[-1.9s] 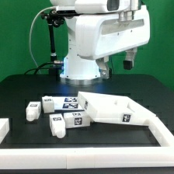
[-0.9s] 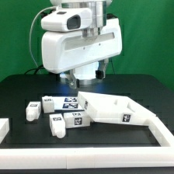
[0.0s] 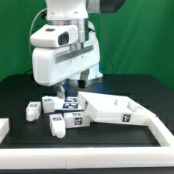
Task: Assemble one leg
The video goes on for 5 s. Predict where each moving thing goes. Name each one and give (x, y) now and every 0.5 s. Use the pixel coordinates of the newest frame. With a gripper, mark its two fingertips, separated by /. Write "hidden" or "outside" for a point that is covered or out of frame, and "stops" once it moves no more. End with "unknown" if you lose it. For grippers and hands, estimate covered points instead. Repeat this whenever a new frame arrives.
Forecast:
white square tabletop: (114, 108) (114, 108) (114, 108) (114, 108) (114, 108) (114, 108) (111, 108) (109, 109) (109, 108) (111, 102) (113, 104)
white table leg: (79, 119) (79, 119) (79, 119) (79, 119) (79, 119) (79, 119) (77, 120) (75, 120) stops
gripper: (64, 97)/(80, 88) (64, 98)/(80, 89) (72, 103)/(90, 95) (78, 105)/(89, 100) (83, 102)/(84, 102) (91, 98)/(91, 98) (79, 105)/(96, 100) (74, 108)/(94, 102) (77, 108)/(89, 105) (86, 104)/(88, 103) (90, 106)/(92, 105)

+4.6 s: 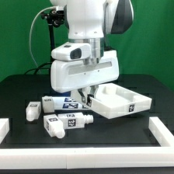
white square tabletop: (111, 100) (115, 105) (120, 108) stops
white table leg: (75, 120) (75, 120) (75, 120) (75, 120) (75, 120) (75, 120) (75, 120) (75, 120) (75, 120) (74, 120) (72, 118)
gripper: (88, 102)/(90, 102) (90, 107)/(92, 107) (95, 112)/(96, 111) (88, 113)/(101, 109) (77, 107)/(96, 100) (78, 108)/(94, 101) (81, 110)/(91, 102) (79, 114)/(85, 106) (78, 126)/(82, 115) (74, 125)/(81, 114) (76, 122)/(79, 117)

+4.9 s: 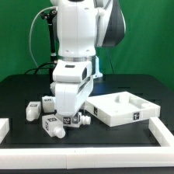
white table leg: (72, 119) (70, 111) (66, 107) (62, 105) (61, 105) (64, 106) (66, 107) stops
gripper: (76, 122)/(79, 117) (75, 116)/(76, 111) (74, 112)/(76, 108) (67, 106)/(66, 101) (65, 106)/(63, 101) (71, 108)/(67, 103) (73, 108)/(71, 103) (74, 110)/(70, 99) (82, 99)/(89, 89) (80, 101)/(87, 91) (82, 102)/(97, 94)

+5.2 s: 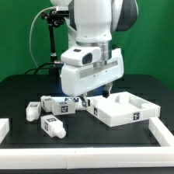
white square tabletop: (120, 108) (120, 108) (119, 108) (115, 105) (118, 101) (120, 86) (117, 91) (113, 94) (117, 104) (113, 110) (111, 116)
white table leg: (67, 107) (67, 107) (63, 108) (49, 113) (47, 114) stops
white table leg: (33, 111) (33, 111) (31, 111) (20, 111) (14, 112) stops
gripper: (88, 106)/(104, 98) (90, 115)/(106, 107) (90, 115)/(102, 108) (95, 112)/(97, 111) (95, 107)/(97, 106) (93, 90)/(95, 89) (84, 92)/(86, 91) (80, 95)/(83, 95) (81, 104)/(84, 104) (78, 110)/(80, 110) (76, 113)/(78, 113)

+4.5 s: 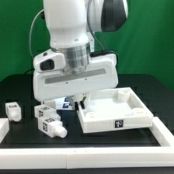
white square tabletop: (113, 110) (111, 116) (110, 123) (115, 126) (124, 134) stops
white table leg: (52, 127) (52, 127) (52, 127) (52, 127) (52, 127) (52, 127) (52, 127) (52, 127) (49, 126) (42, 124) (41, 125)
gripper: (78, 110)/(80, 110) (76, 113)/(78, 113) (74, 123)/(76, 122) (77, 124)/(79, 124) (86, 136)/(89, 135) (85, 136)/(90, 135) (73, 125)/(99, 123) (60, 118)/(88, 112) (49, 125)/(76, 118) (34, 128)/(61, 121) (35, 131)/(61, 123)

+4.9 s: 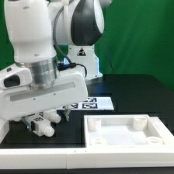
white table leg: (41, 125) (43, 125) (45, 125) (63, 114) (79, 104) (85, 100) (91, 94) (106, 92) (109, 95) (113, 98) (117, 101)
gripper: (35, 129)/(62, 122) (34, 132)/(59, 126) (40, 131)/(53, 127) (57, 118)/(70, 114) (77, 110)/(89, 107) (86, 103)/(94, 100) (94, 98)/(99, 95) (110, 96)/(110, 93) (116, 97)/(114, 94) (124, 99)/(118, 97) (122, 100)/(113, 98)

